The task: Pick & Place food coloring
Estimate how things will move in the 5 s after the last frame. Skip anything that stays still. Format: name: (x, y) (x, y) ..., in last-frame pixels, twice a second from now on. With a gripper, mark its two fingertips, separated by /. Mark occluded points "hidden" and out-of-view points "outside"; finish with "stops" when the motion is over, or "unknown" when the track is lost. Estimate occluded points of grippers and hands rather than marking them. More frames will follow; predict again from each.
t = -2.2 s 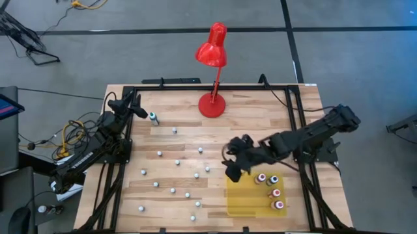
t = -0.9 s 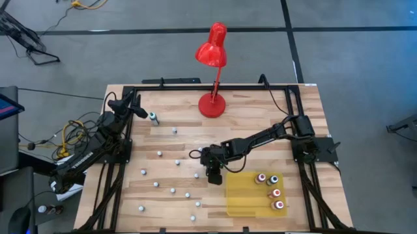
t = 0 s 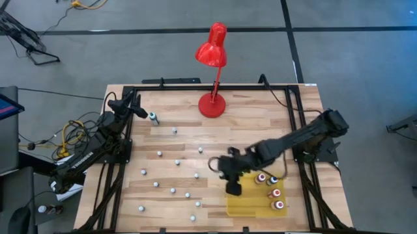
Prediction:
robot's right gripper: (222, 178)/(222, 175) (234, 185)/(234, 183) (231, 186)/(233, 184) (232, 186)/(233, 184) (232, 186)/(233, 183) (231, 187)/(233, 181) (233, 184)/(235, 178) (232, 191)/(233, 183) (223, 191)/(223, 183) (226, 179)/(226, 171) (229, 166)/(229, 159)

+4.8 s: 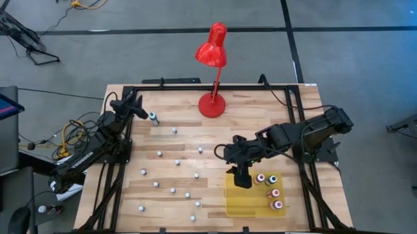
robot's left gripper: (136, 94)/(142, 95) (144, 95)/(148, 98) (157, 85)/(161, 91) (189, 108)/(191, 114) (193, 132)/(194, 139) (201, 142)/(201, 149) (202, 142)/(203, 150) (202, 145)/(203, 152) (203, 148)/(203, 150) (209, 149)/(209, 151) (223, 164)/(222, 166)
robot's right gripper: (227, 172)/(227, 164) (235, 155)/(235, 149) (244, 134)/(245, 128) (260, 124)/(263, 118) (264, 129)/(267, 124) stops

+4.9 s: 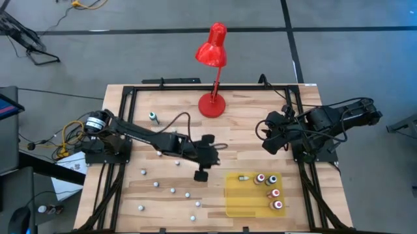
robot's left gripper: (220, 160)/(220, 163) (234, 174)/(233, 176) (238, 179)/(238, 182) (237, 181)/(236, 183) (234, 181)/(234, 184) (234, 181)/(234, 184) (235, 181)/(234, 184) (236, 182)/(235, 184) (237, 184)/(236, 187) (237, 181)/(236, 185) (238, 182)/(236, 189)
robot's right gripper: (262, 130)/(265, 125) (263, 131)/(266, 126) (264, 136)/(266, 131) (262, 140)/(264, 135) stops

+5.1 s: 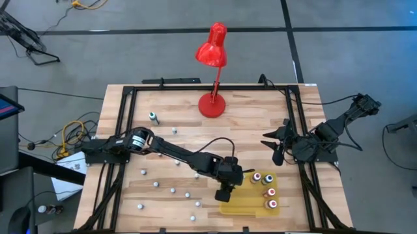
robot's left gripper: (237, 181)/(235, 188) (220, 171)/(219, 179) (198, 170)/(198, 177) (198, 173)/(199, 179) (199, 176)/(200, 178) (204, 175)/(204, 177) (218, 172)/(218, 174) (228, 180)/(228, 182) (230, 185)/(230, 187) stops

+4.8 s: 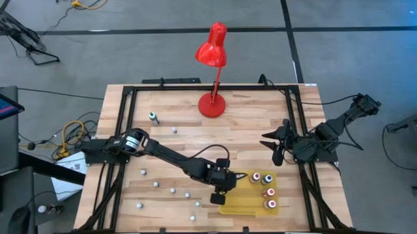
robot's left gripper: (231, 183)/(230, 185) (231, 182)/(230, 186) (231, 183)/(230, 186) (224, 174)/(224, 178) (191, 161)/(192, 167) (178, 161)/(179, 166) (180, 161)/(181, 166) (181, 162)/(181, 165) (183, 163)/(184, 165) (202, 163)/(202, 165) (225, 179)/(224, 181)

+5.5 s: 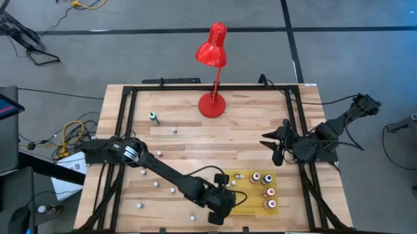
robot's left gripper: (231, 198)/(230, 200) (230, 196)/(230, 198) (229, 190)/(228, 193) (229, 190)/(229, 193) (228, 190)/(228, 194) (230, 185)/(229, 190) (200, 174)/(200, 179) (178, 185)/(178, 190) (174, 189)/(174, 195) (175, 190)/(175, 194) (183, 189)/(183, 191)

